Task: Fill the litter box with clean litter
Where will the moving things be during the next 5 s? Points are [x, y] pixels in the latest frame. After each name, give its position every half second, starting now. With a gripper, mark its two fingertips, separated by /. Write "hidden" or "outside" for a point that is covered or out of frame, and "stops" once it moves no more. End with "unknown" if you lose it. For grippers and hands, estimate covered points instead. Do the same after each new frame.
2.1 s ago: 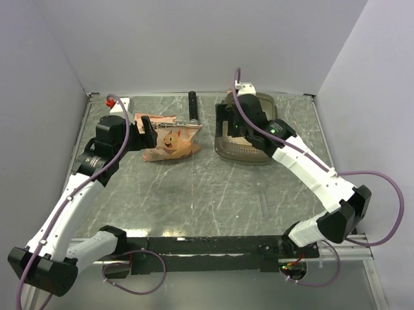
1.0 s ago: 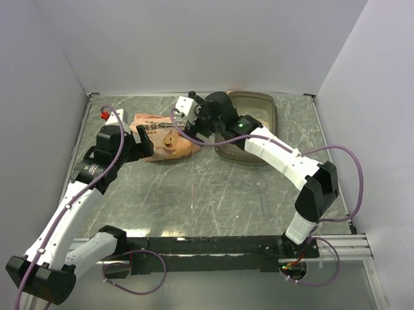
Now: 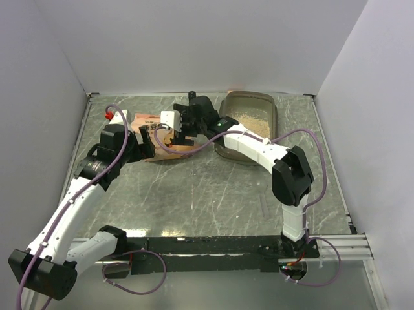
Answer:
long beige bag clip: hidden hidden [176, 123] [184, 123] [209, 141] [236, 192] [242, 197] stops
robot's left gripper: [131, 151]/[154, 147] [133, 151]/[155, 147] [133, 151]/[156, 147] [132, 150]/[155, 147] [131, 149]/[153, 146] [131, 150]/[153, 146] [132, 151]/[154, 147] [120, 128]/[143, 123] [114, 122]/[131, 112] [133, 125]/[143, 113] [148, 125]/[154, 115]
robot's right gripper: [178, 138]/[179, 116] [179, 133]/[180, 118] [182, 125]/[182, 125] [190, 124]/[190, 124] [219, 143]/[219, 143] [238, 189]/[238, 189] [235, 192]/[247, 190] [227, 167]/[247, 162] [218, 170]/[232, 167] [218, 177]/[232, 172] [218, 181]/[232, 177]

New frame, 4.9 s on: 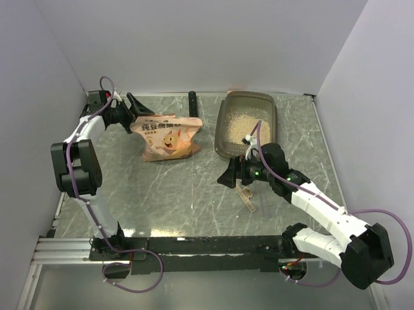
orange cat litter bag: [168, 138] [167, 133] [168, 137] [167, 145] [168, 149] [168, 151] [169, 153] [168, 158] [170, 161] [176, 165] [183, 178]
robot's left gripper: [145, 126]/[154, 114] [150, 119]/[152, 117] [153, 124]/[153, 124] [160, 140]/[160, 140] [164, 143]/[164, 143] [164, 143]/[164, 143] [162, 136]/[162, 137] [126, 114]/[138, 111] [133, 132]/[144, 129] [125, 126]/[137, 123] [137, 136]/[150, 136]
robot's right gripper: [218, 180]/[232, 176] [217, 184]/[231, 179] [204, 155]/[219, 143] [187, 147]/[193, 128] [179, 143]/[182, 125] [177, 149]/[178, 134] [177, 149]/[177, 149] [167, 157]/[167, 157] [172, 157]/[172, 157] [177, 153]/[177, 153] [182, 166]/[182, 166]

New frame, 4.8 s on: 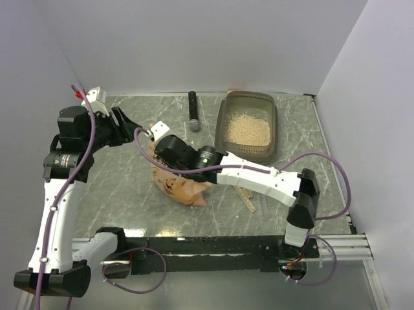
orange cat litter bag: [179, 174] [189, 183] [195, 202] [197, 211] [199, 210] [200, 208] [196, 201] [187, 191] [177, 186] [177, 189] [177, 189]
robot's left gripper: [128, 130]/[142, 128] [143, 127]/[155, 130] [166, 152]/[173, 168] [176, 164]/[179, 185] [187, 182]/[188, 202] [191, 197]/[191, 201] [184, 178]/[184, 178] [173, 162]/[173, 162] [169, 175]/[169, 175] [167, 179]/[167, 179] [170, 183]/[170, 183]
robot's right gripper: [175, 157]/[175, 157] [185, 176]/[185, 176] [198, 197]/[198, 197] [204, 205]/[204, 205] [200, 203]/[200, 203] [202, 202]/[202, 202] [207, 185]/[214, 165] [217, 161]/[233, 141] [212, 172]/[224, 150] [205, 170]/[208, 161] [241, 168]/[247, 165]

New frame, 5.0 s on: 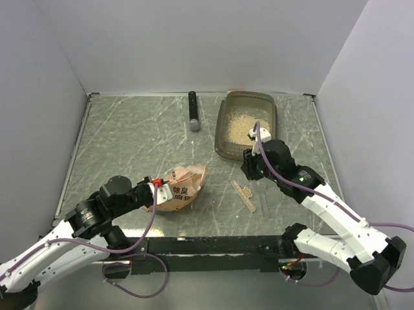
clear plastic scoop: [261, 192] [261, 192] [261, 192] [261, 192] [248, 177] [230, 174] [220, 178] [214, 178] [207, 176] [200, 176] [197, 178]
robot's left gripper: [170, 183]/[170, 183] [167, 179]/[169, 183] [158, 158]/[168, 173] [155, 154]/[165, 168] [159, 154]/[166, 162] [170, 155]/[178, 171] [170, 160]/[177, 181] [163, 154]/[173, 174] [169, 154]/[177, 176] [172, 157]/[179, 176] [179, 164]/[182, 172]
robot's right gripper: [241, 168]/[247, 165] [248, 198]/[261, 199] [252, 205]/[265, 206] [257, 206]/[260, 206] [263, 194]/[263, 194] [248, 183]/[248, 183] [247, 182]/[247, 182] [246, 187]/[246, 187] [239, 185]/[239, 185] [232, 184]/[232, 184] [231, 186]/[231, 186]

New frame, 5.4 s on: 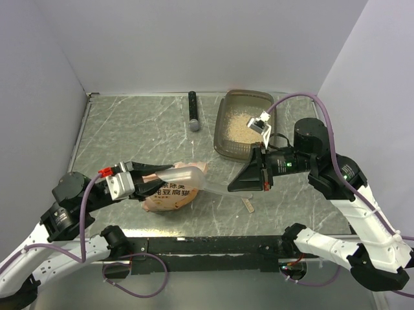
clear plastic scoop: [196, 180] [197, 176] [187, 168] [189, 160] [194, 153] [195, 150] stops
robot's left gripper: [173, 166]/[176, 174] [176, 175]/[176, 176] [164, 168]/[164, 169] [165, 160]/[165, 160] [176, 152]/[176, 152] [173, 146]/[173, 146] stops
robot's right gripper: [228, 187]/[228, 187] [226, 187]/[226, 185] [209, 165]/[220, 155] [214, 161]/[225, 146] [222, 161]/[229, 144] [224, 151]/[230, 137] [225, 154]/[227, 139] [222, 161]/[222, 147] [218, 160]/[218, 149] stops

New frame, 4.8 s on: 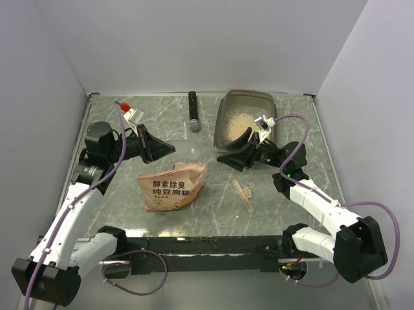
clear plastic scoop: [197, 150] [197, 151] [192, 142] [204, 141] [213, 152] [212, 157] [206, 165] [202, 172] [195, 180] [191, 183] [187, 186]
robot's left gripper: [174, 148]/[174, 148] [174, 148]/[174, 148] [169, 147]/[176, 156] [170, 157]/[178, 176] [169, 163]/[180, 182] [173, 172]/[173, 172] [166, 178]/[166, 178] [169, 181]/[169, 181] [177, 184]/[177, 184] stops
robot's right gripper: [217, 158]/[217, 150] [216, 156]/[216, 153] [217, 149]/[217, 145] [227, 145]/[230, 142] [233, 159]/[236, 156] [234, 157]/[237, 154] [225, 160]/[228, 157] [222, 167]/[224, 164] [211, 175]/[214, 172] [201, 178]/[204, 175] [197, 180]/[200, 177]

